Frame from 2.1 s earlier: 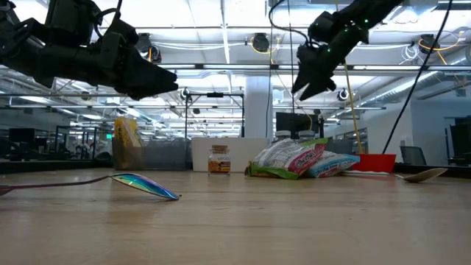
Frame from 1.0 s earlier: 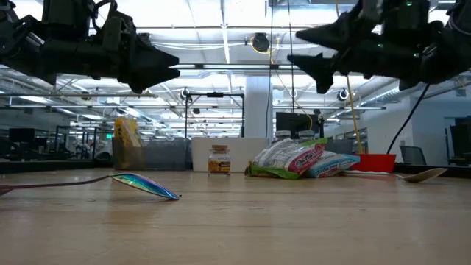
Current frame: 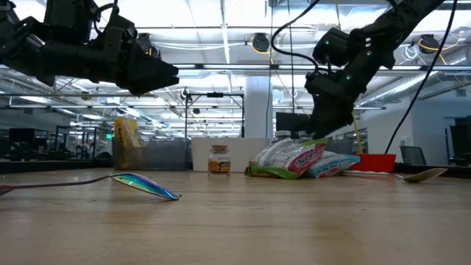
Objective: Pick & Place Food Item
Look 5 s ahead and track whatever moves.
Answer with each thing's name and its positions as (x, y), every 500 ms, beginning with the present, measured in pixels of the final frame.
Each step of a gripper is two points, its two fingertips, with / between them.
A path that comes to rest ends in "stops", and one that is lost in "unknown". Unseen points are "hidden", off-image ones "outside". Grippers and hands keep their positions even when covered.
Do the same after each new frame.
green and red ramen packet: (288, 159) (288, 159) (288, 159) (288, 159) (286, 144) (300, 127) (310, 117) (320, 108) (325, 96) (321, 88) (321, 90)
robot's left gripper: (180, 80)/(178, 70) (180, 80)/(178, 70) (180, 80)/(178, 70) (180, 80)/(178, 70) (188, 76)/(188, 66) (213, 43)/(209, 37) (254, 56)/(243, 42) (289, 56)/(272, 39) (298, 49)/(281, 30) (295, 64)/(280, 44) (298, 62)/(288, 49)
robot's right gripper: (307, 133)/(314, 139) (312, 136)/(318, 144) (311, 143)/(316, 150) (313, 147)/(313, 147) (302, 117)/(302, 117) (301, 90)/(301, 90) (311, 75)/(311, 75) (320, 57)/(320, 57) (317, 40)/(317, 40) (312, 33)/(312, 33) (312, 34)/(312, 34)

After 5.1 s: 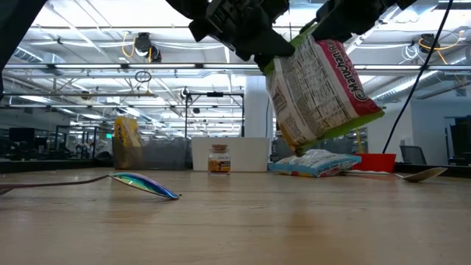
green and red ramen packet: (321, 91) (320, 91) (313, 98) (289, 94) (254, 75) (214, 49) (175, 84) (165, 106) (158, 107) (159, 109) (178, 93)
robot's left gripper: (297, 61)/(289, 50) (295, 56)/(293, 54) (295, 62)/(295, 62) (275, 79)/(275, 79) (254, 43)/(254, 43) (205, 35)/(205, 35) (173, 73)/(173, 73) (162, 90)/(162, 90) (155, 92)/(155, 92) (157, 92)/(157, 92) (178, 81)/(178, 81)
robot's right gripper: (313, 35)/(313, 35) (313, 35)/(313, 35) (315, 35)/(311, 38) (310, 29)/(298, 42) (307, 33)/(305, 41) (301, 73)/(302, 78) (300, 67)/(302, 75) (307, 64)/(309, 73) (307, 63)/(309, 71) stops

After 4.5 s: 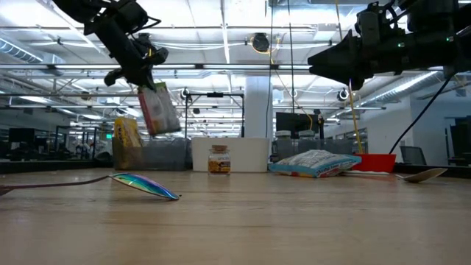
green and red ramen packet: (159, 109) (178, 93) (196, 78) (209, 68) (213, 66) (218, 64) (223, 68) (230, 79) (250, 84) (267, 83) (270, 82)
robot's left gripper: (157, 92)/(157, 92) (178, 81)/(178, 81) (195, 52)/(195, 52) (199, 46)/(199, 46) (204, 44)/(204, 44) (211, 40)/(211, 40) (214, 37)/(213, 36) (219, 35)/(219, 26) (217, 46)/(223, 26) (240, 57)/(245, 34) (245, 60)/(249, 38)
robot's right gripper: (307, 62)/(309, 70) (307, 61)/(308, 68) (279, 39)/(277, 48) (231, 27)/(231, 37) (227, 23)/(227, 34) (227, 32)/(227, 37) (227, 38)/(227, 38) (229, 45)/(229, 45) (251, 63)/(251, 63) (264, 61)/(264, 61) (262, 60)/(262, 60)

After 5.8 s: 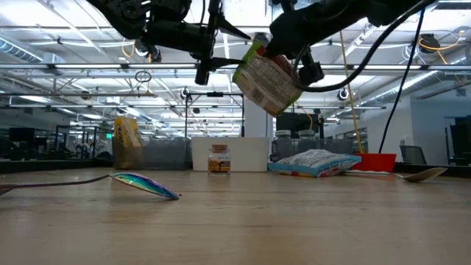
green and red ramen packet: (268, 79) (267, 79) (266, 79) (262, 78) (255, 74) (219, 66) (171, 81) (157, 100) (164, 94) (176, 62) (188, 43)
robot's left gripper: (246, 63)/(251, 40) (244, 68)/(250, 45) (245, 63)/(247, 55) (247, 54)/(247, 54) (244, 47)/(244, 47) (212, 37)/(212, 37) (174, 60)/(174, 60) (158, 79)/(158, 79) (168, 70)/(168, 70) (171, 24)/(171, 24) outside
robot's right gripper: (263, 55)/(263, 55) (261, 53)/(261, 53) (260, 53)/(260, 53) (257, 49)/(257, 49) (262, 41)/(261, 26) (279, 24)/(281, 14) (285, 44)/(288, 41) (290, 61)/(294, 61) (287, 53)/(289, 56) (291, 28)/(283, 41) (255, 12)/(241, 27)

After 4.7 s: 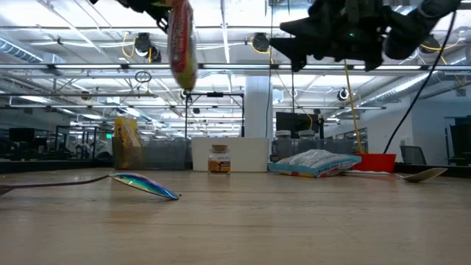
green and red ramen packet: (182, 43) (193, 43) (204, 41) (214, 40) (222, 39) (219, 40) (222, 43) (226, 93) (213, 150) (196, 167) (196, 167)
robot's left gripper: (181, 0)/(181, 0) outside outside outside outside outside outside (230, 12)/(225, 3) (213, 14)/(209, 2) (187, 52)/(185, 44) (155, 111)/(162, 102)
robot's right gripper: (278, 25)/(268, 40) (242, 11)/(228, 27) outside/(223, 16) outside/(223, 16) (239, 5)/(229, 14) (232, 13)/(232, 13) (232, 17)/(232, 17) (230, 21)/(230, 21) (236, 15)/(236, 15) (236, 61)/(236, 61) (244, 62)/(236, 71)

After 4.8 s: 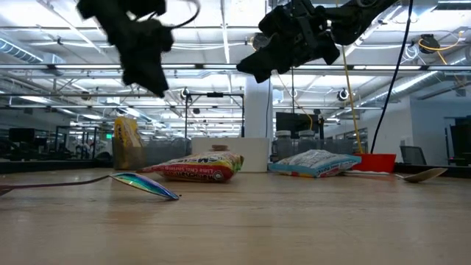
green and red ramen packet: (196, 167) (196, 167) (196, 167) (196, 167) (198, 167) (199, 167) (202, 167) (202, 167) (182, 138) (169, 100) (159, 91)
robot's left gripper: (164, 99)/(168, 91) (144, 136)/(152, 124) (143, 158)/(153, 146) (148, 171)/(158, 158) (156, 172)/(166, 158) (147, 184)/(157, 172) (155, 187)/(164, 177) (169, 169)/(170, 169) (182, 114)/(182, 114) (169, 61)/(169, 61) (157, 63)/(157, 63)
robot's right gripper: (241, 62)/(237, 66) (249, 77)/(239, 88) (256, 74)/(246, 88) stops

